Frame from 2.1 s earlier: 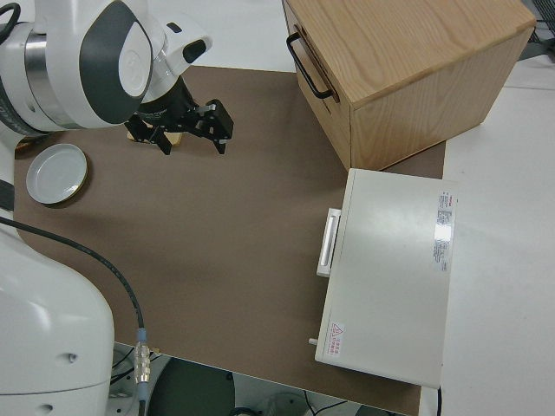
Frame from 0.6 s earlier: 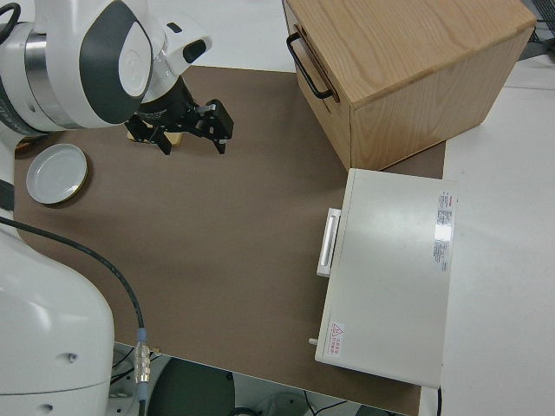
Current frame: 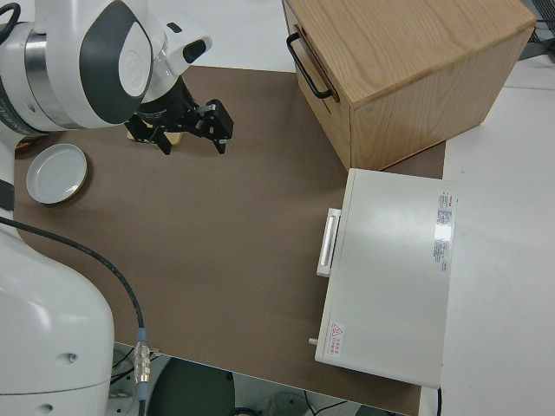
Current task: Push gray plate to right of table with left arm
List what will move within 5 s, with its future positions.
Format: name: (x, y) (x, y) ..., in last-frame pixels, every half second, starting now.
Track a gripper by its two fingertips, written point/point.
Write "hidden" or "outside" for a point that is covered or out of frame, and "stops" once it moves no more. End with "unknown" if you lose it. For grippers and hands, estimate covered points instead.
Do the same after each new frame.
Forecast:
gray plate: (56, 173) (56, 173) (56, 173) (56, 173) (58, 174) (60, 174) (64, 176) (80, 182) (96, 188) (119, 195) (148, 206)
left gripper: outside outside outside (46, 182)/(12, 198) (45, 182)/(18, 194) (42, 181)/(28, 188) (42, 182)/(39, 184) (58, 189)/(54, 191) (73, 195)/(70, 197) (95, 204)/(93, 207) (124, 217)/(122, 220)

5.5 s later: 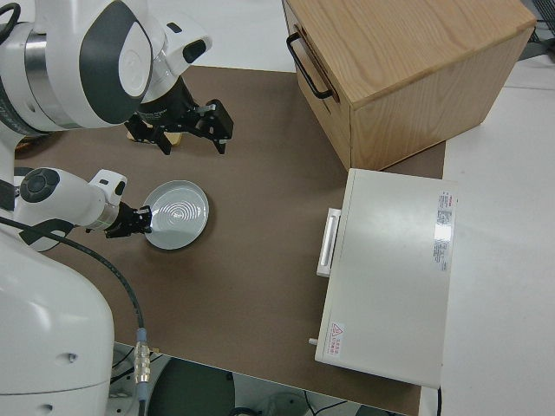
gray plate: (175, 215) (186, 217) (197, 219) (207, 221) stops
left gripper: (151, 229)/(149, 231) (164, 230)/(161, 234) (176, 231)/(173, 237) (188, 232)/(183, 239) (191, 225)/(162, 242) (152, 194)/(115, 207) (118, 169)/(78, 178) outside outside outside outside

